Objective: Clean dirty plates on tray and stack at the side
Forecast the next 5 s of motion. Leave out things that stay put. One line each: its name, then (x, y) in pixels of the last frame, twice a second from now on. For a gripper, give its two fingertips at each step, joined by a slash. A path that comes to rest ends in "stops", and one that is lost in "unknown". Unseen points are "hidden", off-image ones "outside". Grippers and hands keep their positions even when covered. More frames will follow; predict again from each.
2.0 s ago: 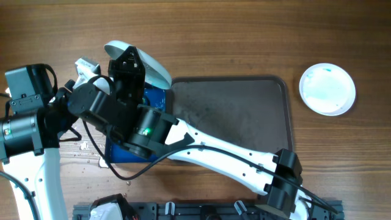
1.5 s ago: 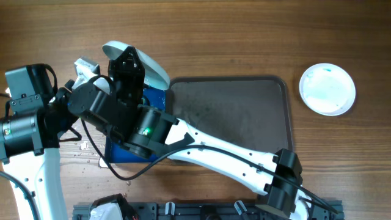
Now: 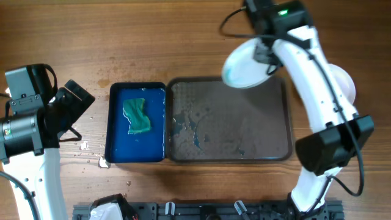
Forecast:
white plate with blue smears: (249, 63) (341, 73) (336, 87) (327, 89) stops
robot's right gripper: (283, 59)/(283, 59) (383, 85)/(383, 85) (358, 108)/(358, 108) (329, 84)/(344, 100) (318, 45)/(345, 51) (322, 89)/(353, 99) (317, 97)/(353, 116) (317, 91)/(353, 99) (282, 110)/(314, 102) (270, 116)/(298, 111) (270, 117)/(300, 110)

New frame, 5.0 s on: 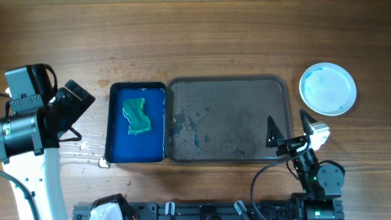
robot's left gripper: (56, 124)/(82, 96) (56, 124)/(82, 96) (56, 124)/(82, 96) (56, 124)/(82, 96) (49, 72)/(90, 58) (15, 141)/(73, 141) (32, 161)/(86, 164) (59, 139)/(106, 143) (98, 108)/(130, 110) (109, 119)/(136, 115) (108, 119)/(135, 115)

